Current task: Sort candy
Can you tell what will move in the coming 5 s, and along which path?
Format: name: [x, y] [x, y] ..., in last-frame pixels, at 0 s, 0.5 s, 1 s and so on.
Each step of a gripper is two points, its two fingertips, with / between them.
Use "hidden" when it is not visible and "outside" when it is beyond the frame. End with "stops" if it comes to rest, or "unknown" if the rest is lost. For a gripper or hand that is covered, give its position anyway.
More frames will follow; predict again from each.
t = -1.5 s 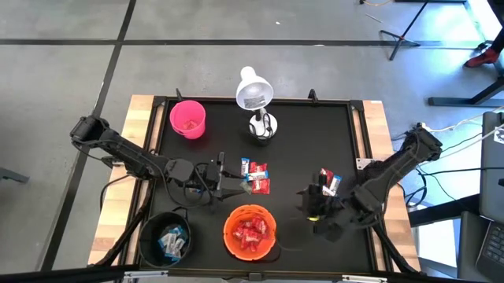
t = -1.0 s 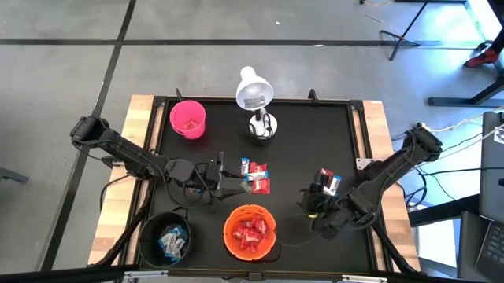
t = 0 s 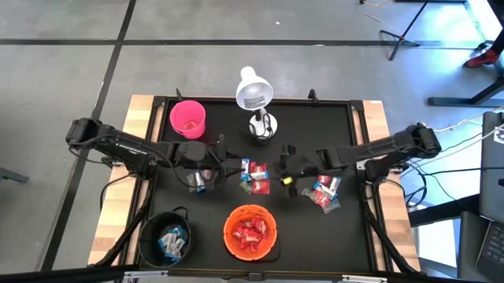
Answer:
blue and white candy bar: [257, 175] [257, 175] [257, 175] [257, 175] [258, 167] [257, 170] [252, 175] [251, 179] [252, 183] [251, 180] [221, 190]
left gripper: [243, 157]/[243, 170] [243, 156]/[241, 168] [243, 155]/[240, 166] [243, 153]/[239, 164] [244, 149]/[243, 161] [243, 159]/[242, 173] [244, 168]/[243, 182] [252, 171]/[249, 185] [251, 178]/[248, 185] [250, 176]/[248, 182] [220, 187]/[217, 192]
right gripper: [273, 164]/[272, 178] [269, 165]/[270, 178] [265, 165]/[267, 178] [261, 166]/[264, 178] [264, 164]/[265, 171] [263, 169]/[263, 174] [259, 172]/[260, 178] [258, 175]/[259, 185] [258, 178]/[259, 188] [258, 175]/[257, 186] [263, 178]/[264, 192]

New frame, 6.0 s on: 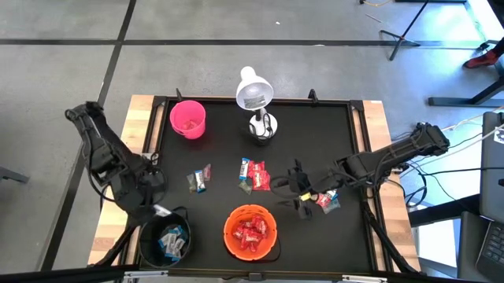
blue and white candy bar: [161, 210] [169, 225] stops
red candy packet: [256, 169] [256, 169] [256, 169] [256, 169] [256, 169] [256, 168] [255, 167] [255, 164] [255, 158] [254, 150] [253, 148]
red candy packet: [261, 181] [261, 181] [261, 181] [261, 181] [261, 181] [261, 180] [261, 178] [262, 175] [262, 168] [261, 159] [265, 162]
left gripper: [160, 209]/[156, 212] [170, 219]/[160, 225] [172, 206]/[161, 214] [197, 186]/[193, 196] [210, 169]/[210, 179] [215, 157]/[215, 165] [217, 148]/[218, 156] [219, 146]/[220, 155] [222, 151]/[224, 160] [229, 154]/[230, 162] [237, 149]/[237, 158]
right gripper: [273, 185]/[276, 203] [273, 185]/[276, 203] [282, 167]/[278, 183] [277, 155]/[275, 171] [270, 149]/[269, 164] [263, 151]/[264, 164] [261, 158]/[263, 169] [260, 161]/[263, 168] [261, 157]/[263, 161] [261, 148]/[262, 152] [259, 146]/[261, 150]

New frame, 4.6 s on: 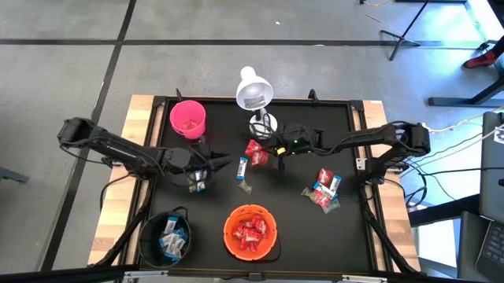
red candy packet: [254, 149] [253, 147] [255, 164] [257, 191] [259, 210] [258, 215] [258, 221] stops
red candy packet: [260, 157] [266, 163] stops
left gripper: [231, 154]/[232, 161] [238, 147]/[238, 158] [239, 146]/[239, 158] [236, 148]/[235, 160] [233, 150]/[232, 164] [232, 155]/[231, 168] [232, 157]/[230, 171] [233, 160]/[232, 173] stops
right gripper: [260, 146]/[261, 150] [259, 146]/[261, 150] [261, 161]/[263, 164] [265, 186]/[266, 188] [266, 203]/[268, 205] [265, 208]/[267, 211] [266, 203]/[269, 208] [268, 178]/[271, 180] [269, 159]/[269, 169] [268, 160]/[269, 170] [270, 162]/[271, 166]

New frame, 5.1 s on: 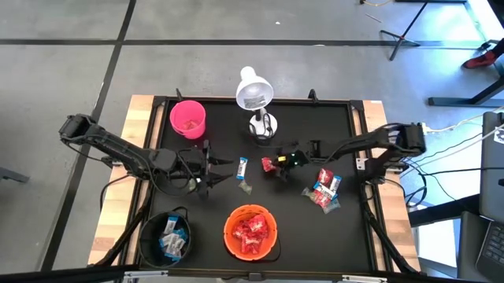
red candy packet: [269, 164] [262, 176] [258, 193] [255, 208] [254, 218] [257, 223] [262, 226] stops
left gripper: [235, 161]/[233, 175] [234, 159]/[234, 172] [234, 158]/[234, 170] [233, 158]/[234, 170] [233, 157]/[234, 169] [233, 155]/[234, 168] [233, 155]/[234, 167] [232, 158]/[234, 169] [230, 161]/[235, 171] [225, 163]/[229, 173] [216, 165]/[220, 176]
right gripper: [271, 162]/[272, 165] [266, 173]/[267, 176] [261, 189]/[262, 192] [256, 202]/[258, 205] [255, 210]/[257, 214] [255, 212]/[259, 218] [256, 212]/[261, 219] [262, 196]/[263, 203] [267, 179]/[266, 187] [269, 173]/[267, 180] [269, 173]/[267, 180]

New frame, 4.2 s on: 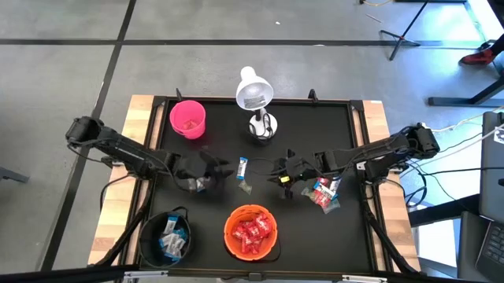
left gripper: [230, 162]/[235, 171] [221, 164]/[226, 174] [213, 166]/[217, 177] [207, 169]/[210, 179] [206, 173]/[209, 180] [207, 172]/[208, 176] [207, 160]/[209, 163] [201, 145]/[203, 147] [194, 129]/[197, 131] [190, 122]/[195, 124] [188, 141]/[197, 144]

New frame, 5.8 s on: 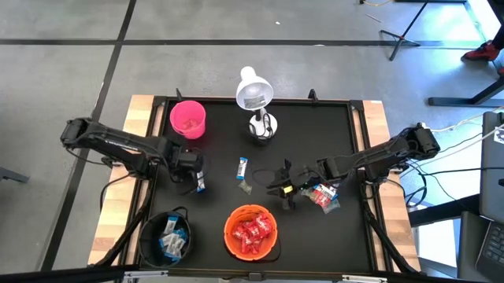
left gripper: [186, 180]/[196, 182] [187, 184]/[196, 185] [187, 182]/[196, 183] [187, 182]/[195, 183] [189, 185]/[194, 185] [190, 185]/[194, 185] [191, 177]/[194, 177] [191, 161]/[194, 162] [189, 147]/[192, 148] [189, 136]/[192, 137] [189, 125]/[192, 126]

